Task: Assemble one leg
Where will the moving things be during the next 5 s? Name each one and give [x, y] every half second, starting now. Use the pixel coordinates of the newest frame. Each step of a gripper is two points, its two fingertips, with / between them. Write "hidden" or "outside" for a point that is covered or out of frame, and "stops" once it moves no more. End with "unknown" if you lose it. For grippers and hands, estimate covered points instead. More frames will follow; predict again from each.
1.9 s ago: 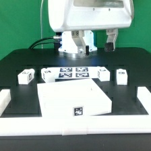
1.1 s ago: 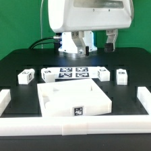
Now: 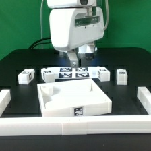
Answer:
white square tabletop: [72, 97] [72, 97] [72, 97] [72, 97] [72, 97] [72, 97] [70, 99] [77, 100] [90, 101] [102, 102] [110, 103]
gripper: [77, 67]/[88, 61] [74, 71]/[78, 63] [78, 76]/[77, 67] [71, 81]/[69, 71] [72, 88]/[69, 77] [72, 92]/[69, 81] [71, 89]/[70, 85] [71, 87]/[70, 86] [80, 88]/[80, 86] [101, 90]/[101, 88] [112, 92]/[112, 90]

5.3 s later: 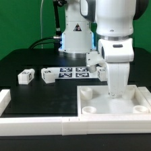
gripper: [112, 94]/[111, 88] [113, 97]/[110, 86] [113, 98]/[110, 86] [111, 83]/[110, 73] [110, 81]/[110, 71] [107, 79]/[120, 72] [111, 77]/[132, 73] [112, 76]/[134, 73] [111, 71]/[132, 70] [112, 71]/[132, 69] [113, 74]/[133, 73]

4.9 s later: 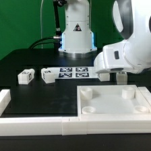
white table leg: [122, 77] [122, 77] [121, 76] [121, 76] [126, 59] [129, 59] [131, 59] [134, 57] [135, 59] [138, 68] [141, 75]
gripper: [113, 73]/[133, 71] [111, 76]/[130, 75] [117, 76]/[125, 75] [117, 76]/[125, 75] [121, 57]/[130, 57] [126, 60]/[136, 59] [126, 56]/[136, 55] [129, 55]/[139, 54] [128, 55]/[139, 54] [130, 70]/[142, 68] [133, 72]/[145, 69]

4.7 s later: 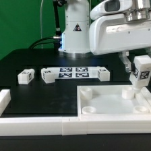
white table leg: [141, 73] [141, 77] [145, 86] [145, 92] stops
gripper: [134, 71]/[146, 69] [133, 73]/[145, 71] [140, 80]/outside [137, 91]/[149, 88] [136, 91]/[147, 89] [129, 92]/outside [129, 92]/outside [130, 88]/outside [130, 88]/outside [134, 88]/outside [140, 86]/outside

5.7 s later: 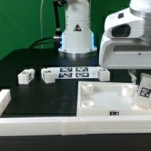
white square tabletop: [113, 99] [113, 102] [113, 102] [113, 102] [113, 102] [113, 102] [113, 102] [113, 101] [114, 101] [114, 102] [114, 103]
white table leg: [144, 92] [144, 93] [144, 93] [144, 93] [144, 93] [144, 93] [141, 93] [141, 93] [142, 93] [144, 94] [144, 95]
gripper: [140, 84]/outside [141, 82]/outside [135, 84]/outside [141, 89]/outside [141, 91]/outside [140, 94]/outside [143, 91]/outside [143, 90]/outside [137, 90]/outside [136, 88]/[150, 92] [138, 87]/[148, 93]

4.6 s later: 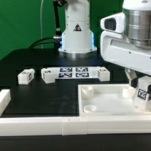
gripper: [137, 87]/[150, 92] [138, 87]/[148, 93] [132, 86]/outside [131, 90]/outside [135, 91]/outside [138, 91]/outside [138, 89]/outside [140, 88]/outside [138, 86]/outside [133, 88]/outside [132, 93]/outside

